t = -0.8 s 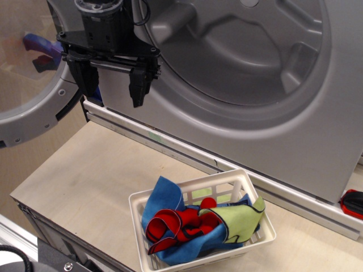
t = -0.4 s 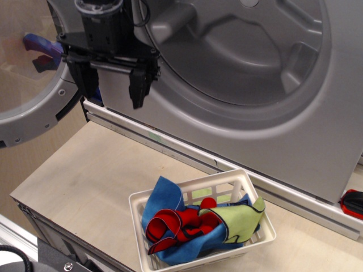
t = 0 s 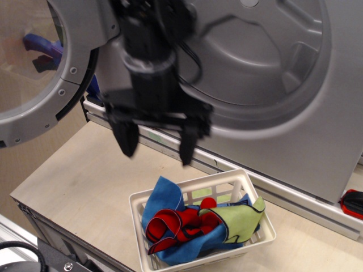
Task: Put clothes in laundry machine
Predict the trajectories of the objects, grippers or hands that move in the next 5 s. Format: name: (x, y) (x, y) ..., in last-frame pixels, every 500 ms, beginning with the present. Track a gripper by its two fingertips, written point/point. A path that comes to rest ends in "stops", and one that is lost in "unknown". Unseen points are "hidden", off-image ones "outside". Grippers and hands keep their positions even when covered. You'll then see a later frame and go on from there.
red cloth: (180, 227) (180, 227) (180, 227) (176, 229) (170, 233) (168, 237) (164, 239) (167, 232) (165, 208) (162, 148) (170, 90)
plain blue cloth: (184, 228) (184, 228) (184, 228) (185, 230) (185, 233) (185, 235) (184, 236) (187, 231) (184, 207) (183, 144) (192, 84)
light green cloth: (236, 220) (236, 220) (236, 220) (234, 221) (231, 222) (228, 222) (222, 223) (224, 220) (223, 199) (224, 135) (229, 71)
black robot gripper: (129, 156)/(185, 165) (176, 207)/(235, 222) (195, 232)/(254, 249) (177, 224)/(233, 236) (168, 221)/(220, 232) (165, 225)/(212, 236) (168, 228)/(202, 239) (183, 222)/(203, 228) (190, 196)/(202, 199) (188, 131)/(200, 135) (193, 71)/(206, 74)

